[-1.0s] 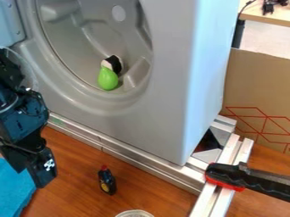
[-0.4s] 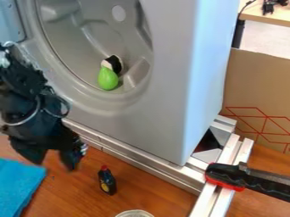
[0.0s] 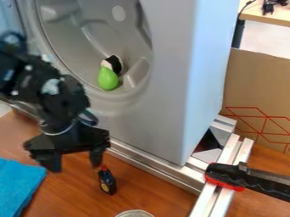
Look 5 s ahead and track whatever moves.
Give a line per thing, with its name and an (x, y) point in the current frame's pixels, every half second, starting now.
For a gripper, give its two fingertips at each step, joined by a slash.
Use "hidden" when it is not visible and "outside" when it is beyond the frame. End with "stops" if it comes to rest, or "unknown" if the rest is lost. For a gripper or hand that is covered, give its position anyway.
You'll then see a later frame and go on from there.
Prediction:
small dark bottle with red cap: (107, 181) (107, 181) (107, 181) (107, 181) (107, 181) (106, 180) (72, 143) (46, 133) (38, 137) (40, 140) (40, 140)
round black mobile robot: hidden hidden hidden hidden hidden hidden (235, 32) (244, 33) (256, 34) (265, 36) (274, 37)
black robot gripper: (55, 172)/(96, 166) (67, 177)/(104, 166) (79, 182)/(113, 167) (91, 187)/(121, 167) (97, 186)/(119, 169) (100, 183)/(113, 171) (67, 145)/(79, 135) (40, 136)/(52, 128) (32, 139)/(44, 131) (33, 143)/(47, 133) (29, 142)/(50, 127)

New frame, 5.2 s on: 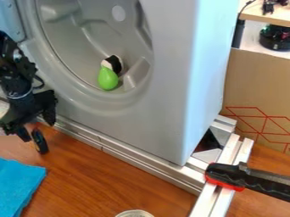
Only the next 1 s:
round black mobile robot: (278, 37) (285, 39) (288, 39)
black robot gripper: (27, 141)/(51, 125) (24, 143)/(55, 130) (11, 155)/(36, 146)

